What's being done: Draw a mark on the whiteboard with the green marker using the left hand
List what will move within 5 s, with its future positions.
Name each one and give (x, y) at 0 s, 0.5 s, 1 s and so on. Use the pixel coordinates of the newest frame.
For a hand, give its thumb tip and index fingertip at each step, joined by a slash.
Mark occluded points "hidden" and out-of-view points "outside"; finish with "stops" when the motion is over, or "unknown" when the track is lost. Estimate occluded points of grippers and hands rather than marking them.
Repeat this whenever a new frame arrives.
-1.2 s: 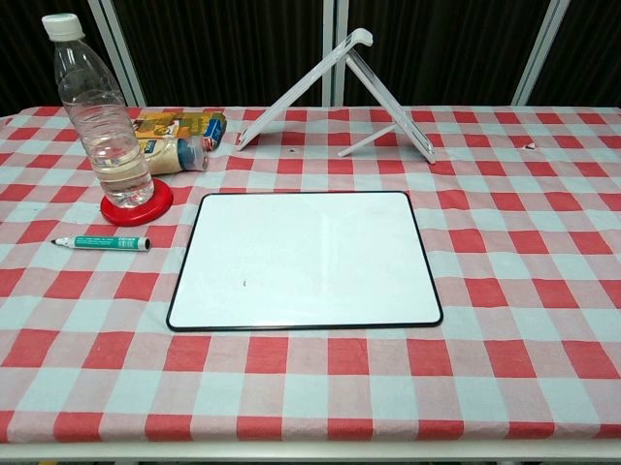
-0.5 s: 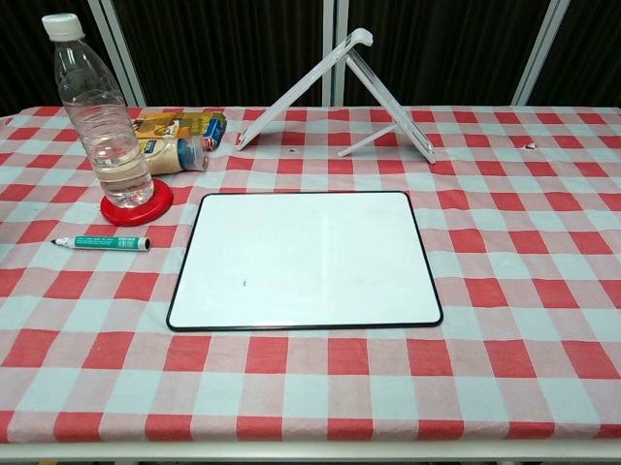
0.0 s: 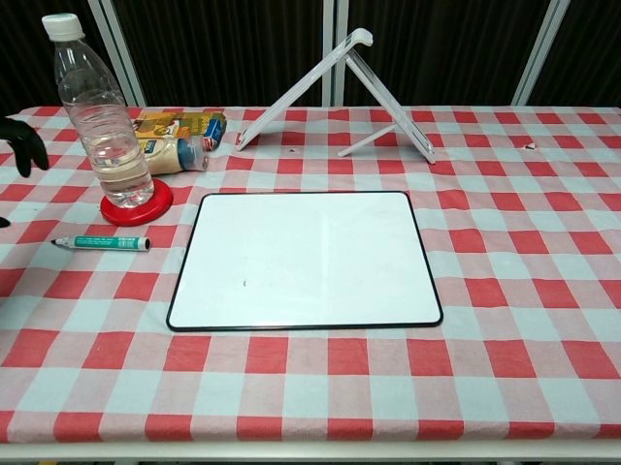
green marker: (102, 243) (102, 243) (102, 243) (102, 243) (102, 243) (101, 244) (121, 231) (186, 207) (285, 194) (278, 209) (261, 238)
left robot hand: (9, 224)/(45, 168) (73, 245)/(106, 200) (95, 253)/(118, 224) (103, 253)/(120, 229) (111, 252)/(124, 232) (114, 253)/(124, 234) (135, 237)/(142, 217) (197, 211)/(202, 189) (292, 198)/(294, 175) (286, 212)/(290, 191) (270, 241)/(276, 219)

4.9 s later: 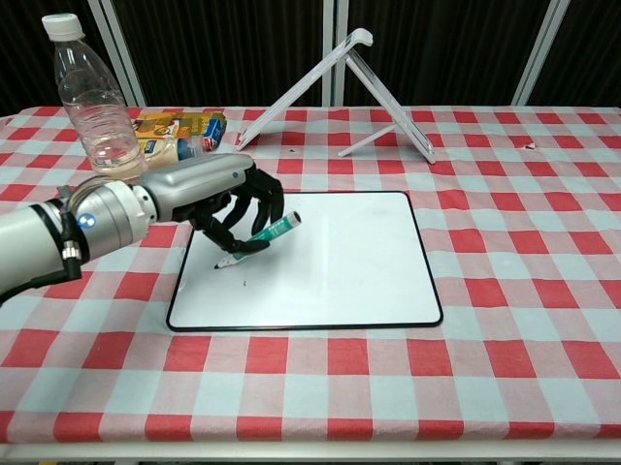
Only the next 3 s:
green marker: (259, 241) (268, 225) (265, 231) (313, 253) (257, 203) (138, 216) (114, 249)
left robot hand: (268, 244)/(275, 223) (277, 228)/(282, 205) (275, 232)/(280, 211) (325, 256)/(330, 235) (268, 208)/(276, 187) (147, 225)/(166, 197) (100, 248)/(154, 184)

